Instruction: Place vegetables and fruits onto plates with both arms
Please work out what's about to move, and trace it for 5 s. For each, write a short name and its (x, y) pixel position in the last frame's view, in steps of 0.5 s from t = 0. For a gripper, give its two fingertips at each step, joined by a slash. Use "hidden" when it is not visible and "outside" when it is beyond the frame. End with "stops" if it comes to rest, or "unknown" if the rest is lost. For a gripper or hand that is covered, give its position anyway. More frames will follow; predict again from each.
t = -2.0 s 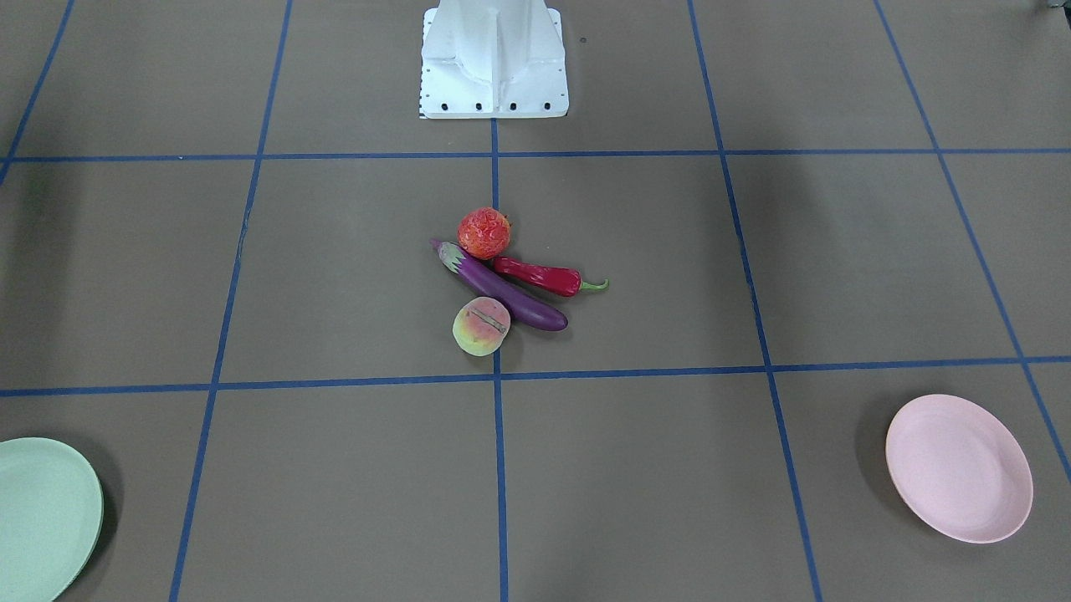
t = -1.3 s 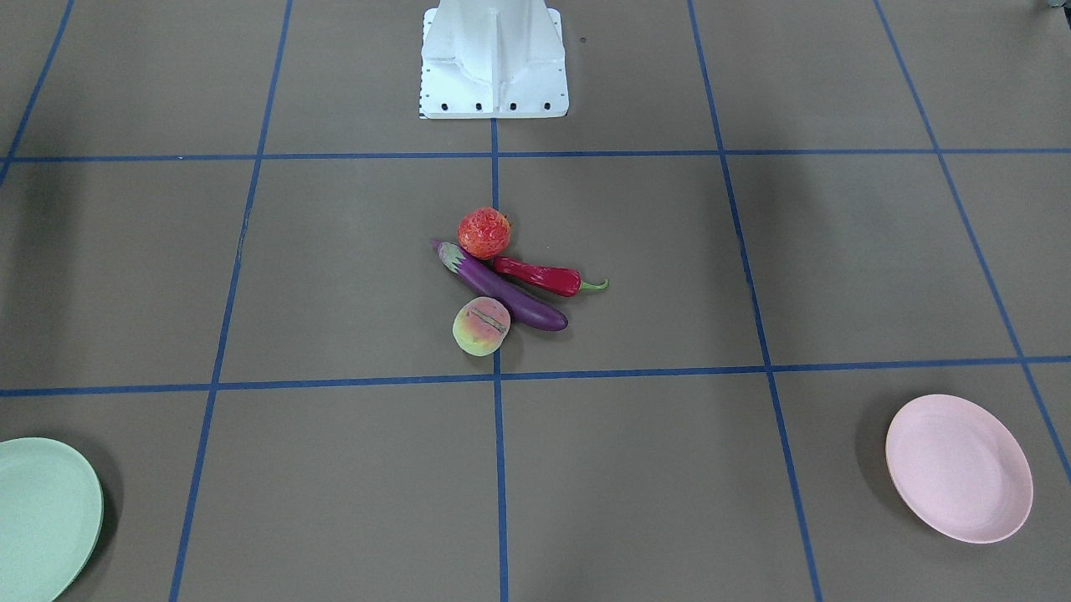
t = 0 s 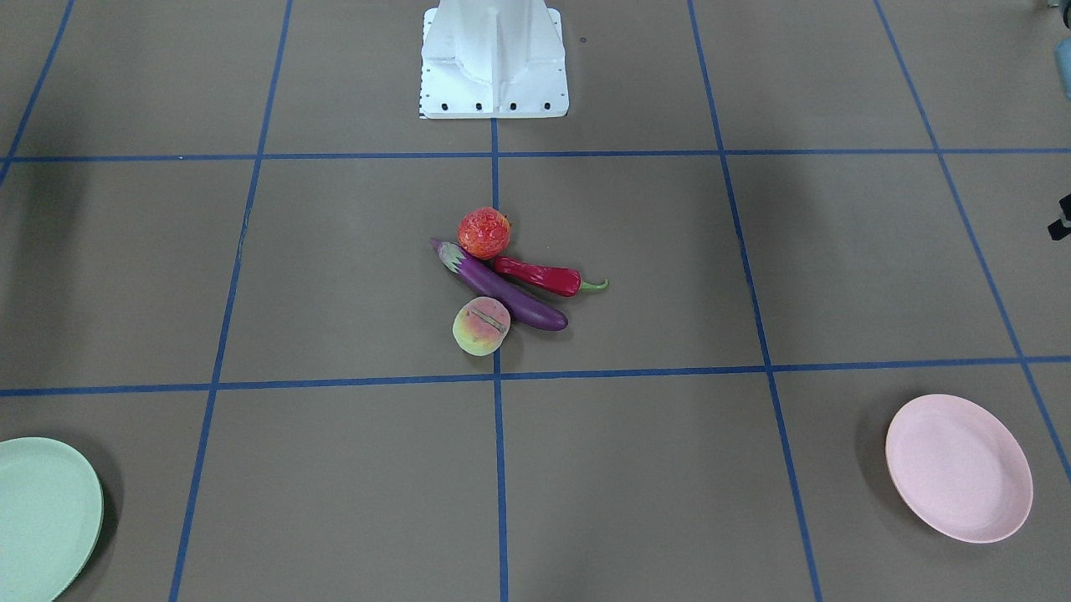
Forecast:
red chili pepper: (547, 278) (547, 278) (547, 278) (547, 278) (547, 278) (547, 278) (547, 278) (580, 284) (631, 295) (683, 305) (842, 371)
robot's left gripper: outside/(1054, 237) (977, 257)/(922, 261) (803, 249)/(755, 271) (651, 245)/(610, 281) (585, 254)/(557, 298) (571, 254)/(548, 298) (567, 252)/(547, 293) (566, 261)/(550, 293) (566, 275)/(557, 292) (690, 310)/(676, 326) (884, 375)/(866, 388)
robot's right gripper: outside outside outside outside outside outside outside outside outside (45, 307)/outside (165, 314)/(94, 327)

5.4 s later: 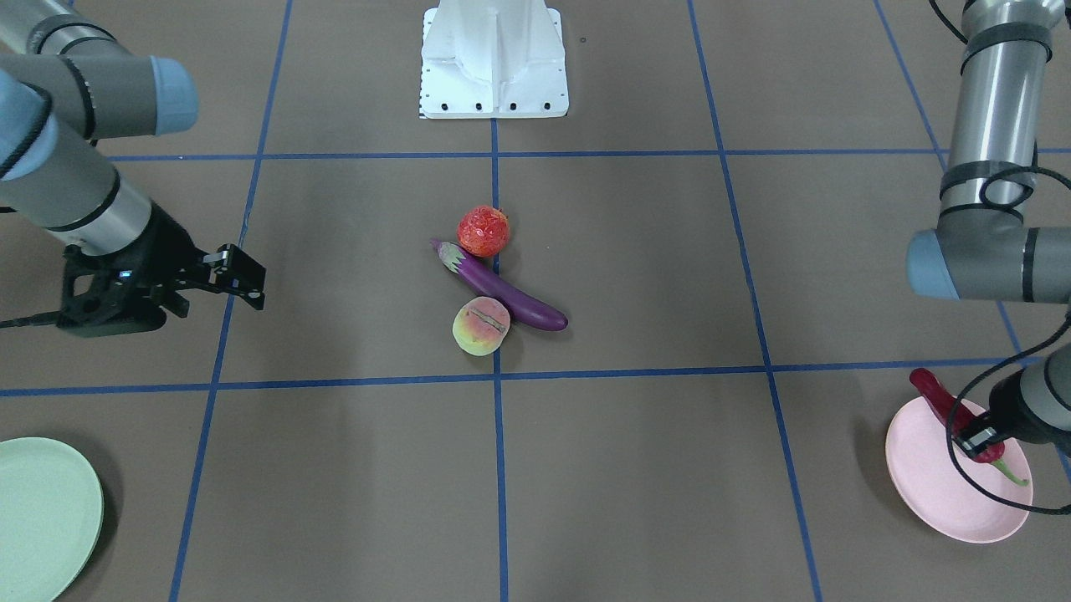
red chili pepper: (962, 421) (979, 438) (988, 452) (979, 459) stops
pink and yellow peach: (482, 326) (482, 326) (482, 326) (482, 326) (482, 326) (482, 326) (482, 327) (483, 330) (448, 357) (390, 399) (253, 438)
robot's left gripper: (972, 428)/(951, 441) (998, 455)/(978, 467) (1008, 462)/(985, 477) (1039, 464)/(986, 498) (1038, 468)/(986, 502) (1038, 471)/(984, 505) (1037, 471)/(984, 506) (1036, 473)/(983, 507) (1015, 474)/(963, 510) (887, 440)/(847, 485) (726, 390)/(693, 439)
robot's right gripper: (255, 305)/(185, 313) (342, 285)/(276, 289) (392, 279)/(328, 283) (460, 297)/(402, 293) (492, 319)/(441, 300) (504, 335)/(457, 309) (506, 338)/(459, 312) (507, 343)/(463, 317) (500, 350)/(461, 327) (422, 405)/(378, 382) (233, 503)/(179, 479)

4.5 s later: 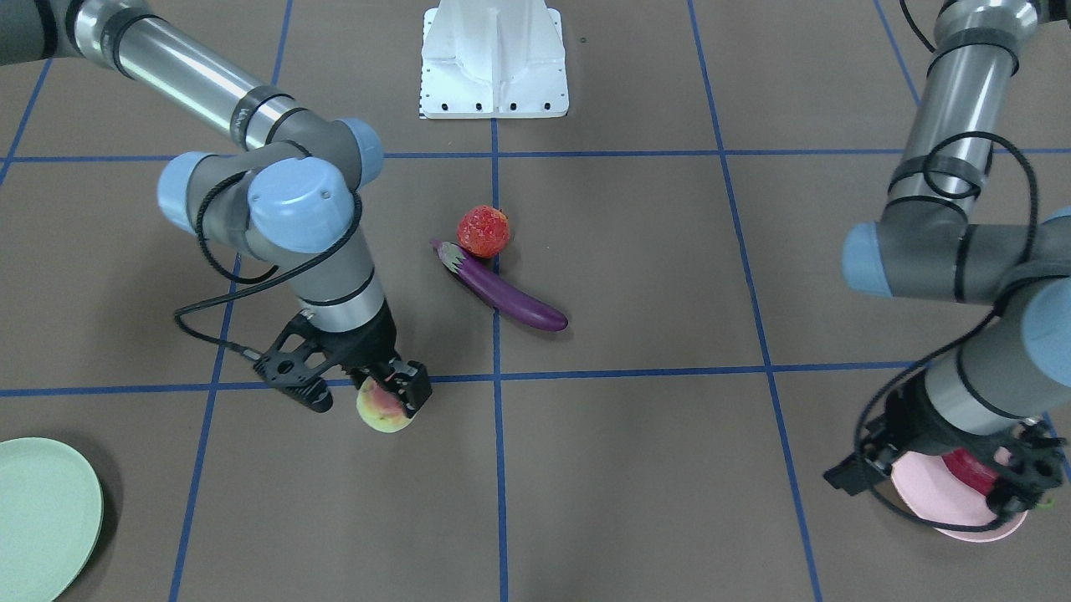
pink and yellow peach: (387, 401) (245, 440) (104, 479) (6, 504) stops
purple eggplant: (500, 288) (500, 288) (500, 288) (500, 288) (500, 288) (509, 301) (517, 314) (612, 352) (758, 403) (904, 455) (956, 475)
robot's left gripper: (876, 437)/(837, 482) (719, 388)/(686, 437) (607, 330)/(573, 378) (554, 288)/(521, 332) (538, 277)/(505, 320) (528, 285)/(503, 318) (527, 312)/(514, 328) (620, 372)/(605, 390) (851, 456)/(831, 473) (977, 495)/(958, 510) (979, 488)/(953, 507)
robot's right gripper: (414, 410)/(369, 387) (220, 508)/(166, 484) (39, 534)/outside (24, 519)/outside (20, 517)/outside (1, 525)/outside outside (51, 497)/outside (196, 403)/(131, 384) (258, 363)/(195, 345) (270, 354)/(207, 337)

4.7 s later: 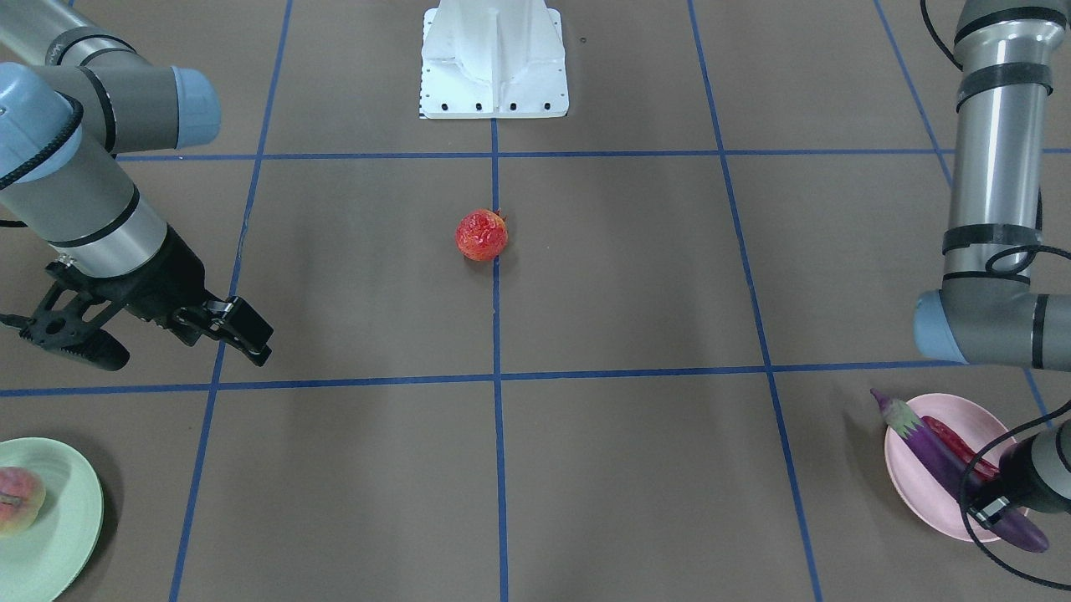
red pomegranate: (482, 236) (482, 236) (482, 236) (482, 236) (482, 236) (482, 236) (445, 279) (407, 323) (312, 385) (183, 458) (53, 531)
robot's left gripper: (983, 494)/(965, 508) (982, 481)/(940, 511) (971, 478)/(920, 515) (960, 475)/(910, 512) (960, 471)/(909, 509) (960, 471)/(909, 508) (960, 468)/(910, 505) (956, 462)/(905, 500) (946, 461)/(896, 501) (933, 457)/(885, 499) (924, 455)/(875, 496)
robot's right gripper: (263, 359)/(200, 341) (287, 345)/(225, 329) (389, 281)/(335, 263) (463, 232)/(417, 212) (494, 226)/(455, 203) (505, 234)/(467, 212) (506, 244)/(474, 226) (461, 294)/(428, 275) (290, 440)/(250, 413) (92, 528)/(41, 498) (41, 561)/outside

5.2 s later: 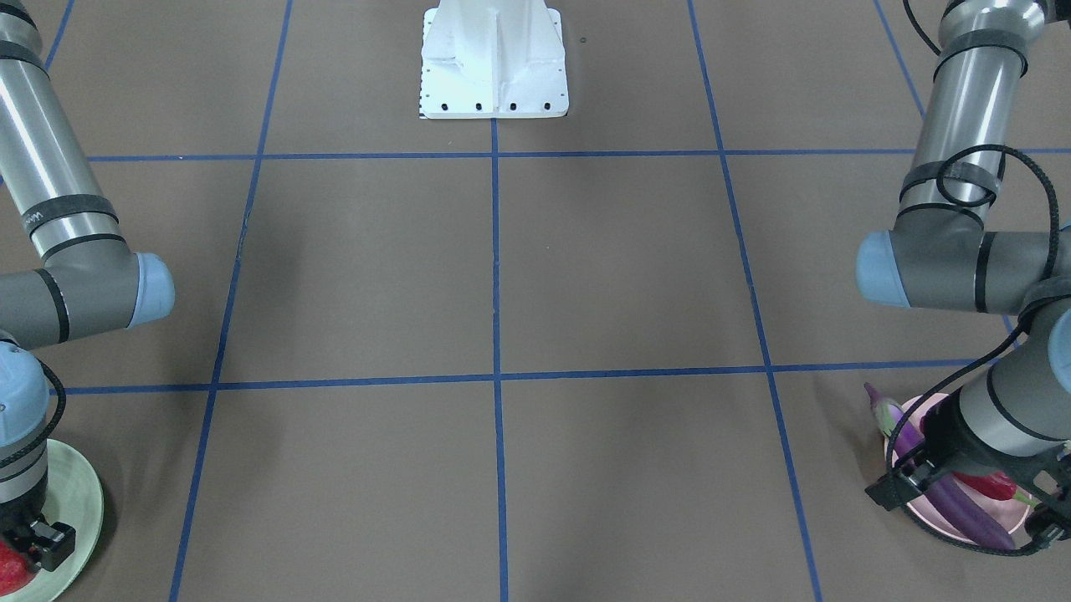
red pomegranate: (2, 560) (23, 557) (45, 554) stops
robot's left gripper: (922, 455)/(874, 496) (921, 451)/(872, 493) (918, 407)/(867, 440) (941, 337)/(880, 344) (1003, 315)/(934, 310) outside/(1000, 281) outside/(1017, 246) outside/(1043, 238) outside/(1055, 238) outside/(1045, 231) outside/(1040, 224)
robot's right gripper: (37, 564)/outside (12, 575)/outside outside outside outside outside outside outside outside outside outside

